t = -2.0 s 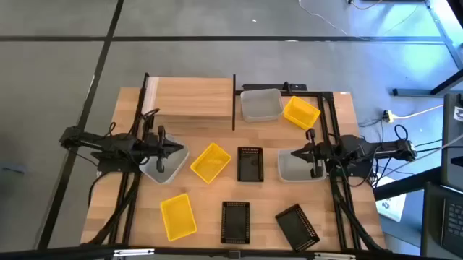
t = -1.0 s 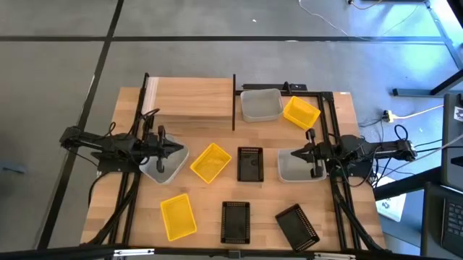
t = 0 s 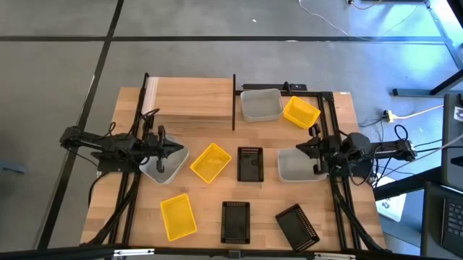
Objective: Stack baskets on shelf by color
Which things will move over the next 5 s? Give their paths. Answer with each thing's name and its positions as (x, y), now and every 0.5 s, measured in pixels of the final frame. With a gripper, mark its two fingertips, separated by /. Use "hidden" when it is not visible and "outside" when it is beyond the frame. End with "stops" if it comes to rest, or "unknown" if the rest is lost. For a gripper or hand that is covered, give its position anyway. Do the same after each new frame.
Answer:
robot's left gripper: (184, 147)/(184, 147) (184, 147)/(184, 147) (181, 139)/(181, 139) (171, 127)/(171, 127) (176, 125)/(176, 125) stops
robot's right gripper: (296, 147)/(296, 146) (301, 139)/(301, 139) (299, 124)/(299, 124) (293, 117)/(293, 117) (298, 135)/(299, 133) (291, 142)/(292, 136) (289, 149)/(288, 143) (286, 152)/(287, 146) (285, 154)/(285, 148) (284, 154)/(284, 148) (282, 153)/(282, 152)

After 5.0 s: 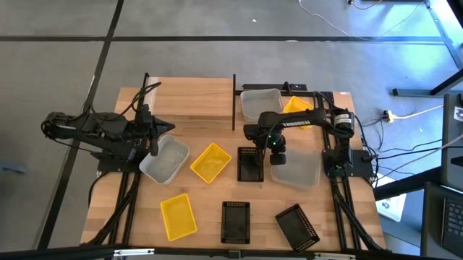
gray plastic basket: (296, 168) (299, 160) (280, 145) (261, 130) (246, 114) (231, 98) (217, 84) (212, 80) (216, 90) (216, 94) (216, 95)
robot's left gripper: (176, 126)/(176, 126) (176, 126)/(176, 126) (176, 125)/(176, 125) (176, 125)/(176, 125) (174, 118)/(174, 118) (168, 107)/(168, 107) (166, 100)/(166, 100) (158, 92)/(158, 92) stops
robot's right gripper: (282, 153)/(282, 152) (283, 145)/(283, 145) (267, 127)/(267, 127) (256, 108)/(256, 108) (262, 87)/(262, 87) (237, 71)/(237, 71) (226, 56)/(226, 56) (229, 62)/(229, 62) (232, 74)/(232, 74) (233, 77)/(233, 77) (231, 79)/(232, 79)

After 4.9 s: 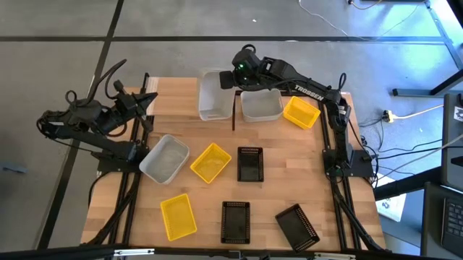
robot's left gripper: (158, 92)/(158, 92) (158, 92)/(158, 92) (157, 91)/(158, 92) (166, 87)/(168, 90) (188, 89)/(190, 92) (201, 82)/(204, 85) (200, 77)/(202, 80) (200, 77)/(203, 80) (200, 75)/(203, 78) stops

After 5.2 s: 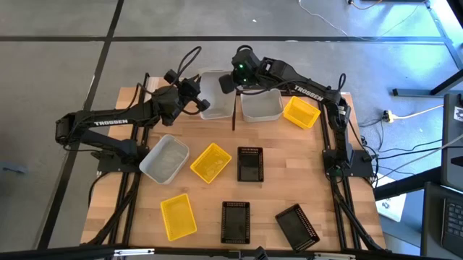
gray plastic basket: (215, 93) (212, 97) (208, 98) (204, 97) stops
robot's left gripper: (200, 75)/(200, 75) (200, 75)/(200, 75) (197, 75)/(197, 75) (194, 73)/(194, 73) (192, 71)/(192, 71) (194, 73)/(194, 73) (196, 74)/(196, 74) (193, 70)/(195, 71) (181, 69)/(184, 71) (180, 89)/(182, 92) (178, 113)/(179, 115)
robot's right gripper: (231, 77)/(231, 77) (228, 81)/(231, 80) (227, 79)/(230, 76) (226, 70)/(229, 67) (223, 75)/(225, 71) (222, 76)/(224, 72) (222, 76)/(224, 72) (221, 78)/(223, 74) (208, 105)/(208, 101) (200, 130)/(198, 126) (199, 134)/(199, 129)

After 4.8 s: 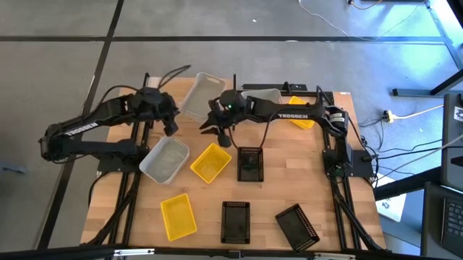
gray plastic basket: (203, 98) (203, 96) (203, 95) (204, 95) (210, 93) (215, 92) stops
robot's left gripper: (179, 110)/(180, 112) (178, 111)/(179, 114) (174, 104)/(175, 107) (179, 101)/(180, 103) (190, 102)/(190, 104) (196, 104)/(197, 107) (193, 101)/(193, 104) (185, 100)/(186, 103) (177, 98)/(178, 100) stops
robot's right gripper: (201, 134)/(200, 130) (200, 124)/(200, 119) (200, 129)/(200, 125) (199, 129)/(198, 125) (202, 122)/(202, 117) (207, 113)/(207, 109) (214, 111)/(215, 107) (237, 124)/(237, 120) (252, 142)/(251, 138) (250, 148)/(249, 145) (248, 149)/(248, 145)

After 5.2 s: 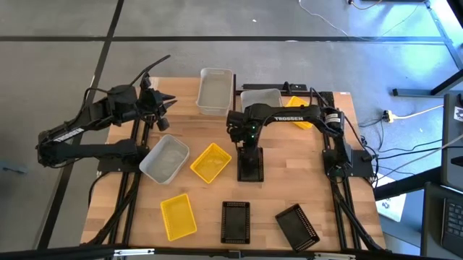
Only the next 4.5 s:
black perforated basket: (250, 164) (251, 163) (252, 162) (250, 149) (246, 127) (242, 106) (238, 91) (235, 82) stops
robot's left gripper: (176, 97)/(177, 100) (176, 97)/(177, 100) (176, 97)/(177, 100) (176, 97)/(177, 100) (178, 101)/(179, 104) (184, 97)/(185, 101) (201, 89)/(203, 93) (218, 85)/(219, 90) (218, 80)/(221, 84) (220, 78)/(222, 82)
robot's right gripper: (247, 150)/(247, 146) (247, 153)/(247, 149) (248, 152)/(248, 152) (249, 131)/(249, 131) (245, 102)/(245, 102) (248, 91)/(248, 91) (252, 77)/(252, 77) (248, 66)/(248, 66) stops

